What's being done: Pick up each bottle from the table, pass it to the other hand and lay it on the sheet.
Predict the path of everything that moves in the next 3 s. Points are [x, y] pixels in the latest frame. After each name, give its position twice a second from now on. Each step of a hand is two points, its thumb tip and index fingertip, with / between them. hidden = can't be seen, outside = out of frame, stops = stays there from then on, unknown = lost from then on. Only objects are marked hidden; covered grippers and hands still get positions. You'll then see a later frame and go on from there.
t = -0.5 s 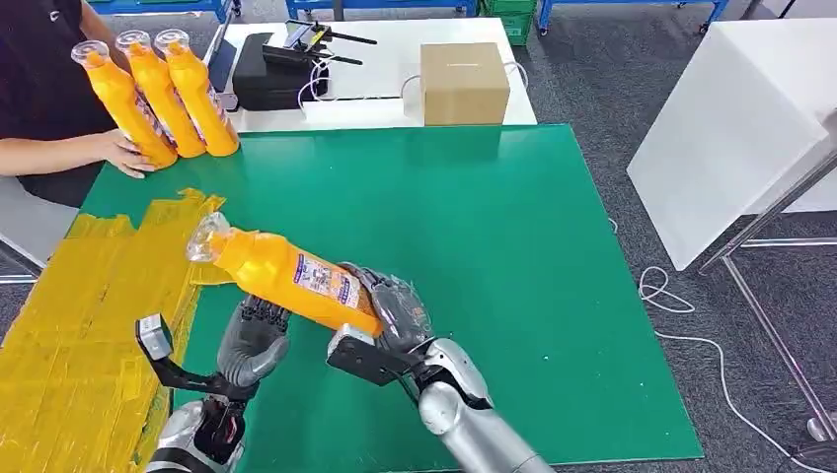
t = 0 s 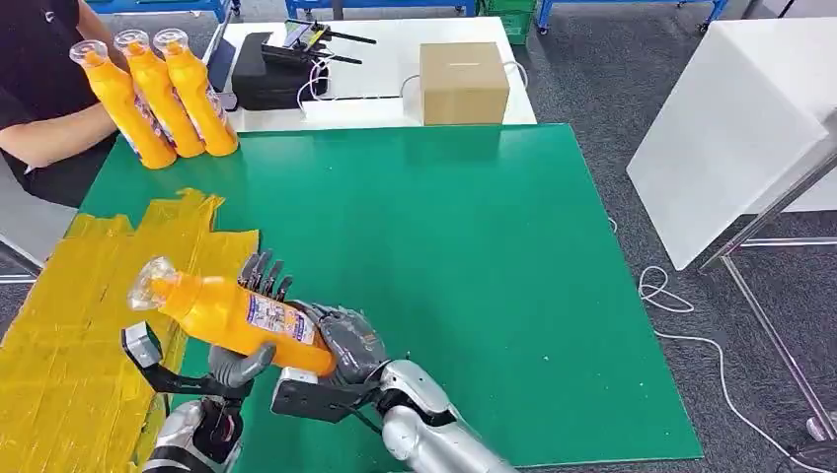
orange juice bottle: [238, 320] [234, 327] [229, 334] [233, 335] [251, 327] [211, 320] [171, 314]
left robot hand: [271, 349]/[254, 257] [267, 353]/[247, 275] [263, 358]/[240, 294] [269, 357]/[245, 302] [290, 349]/[269, 295] [240, 339]/[231, 289] [189, 329]/[193, 282]
right robot hand: [298, 365]/[289, 303] [295, 369]/[281, 307] [292, 373]/[274, 310] [293, 384]/[276, 314] [298, 406]/[292, 319] [318, 395]/[315, 313] [337, 384]/[339, 307]

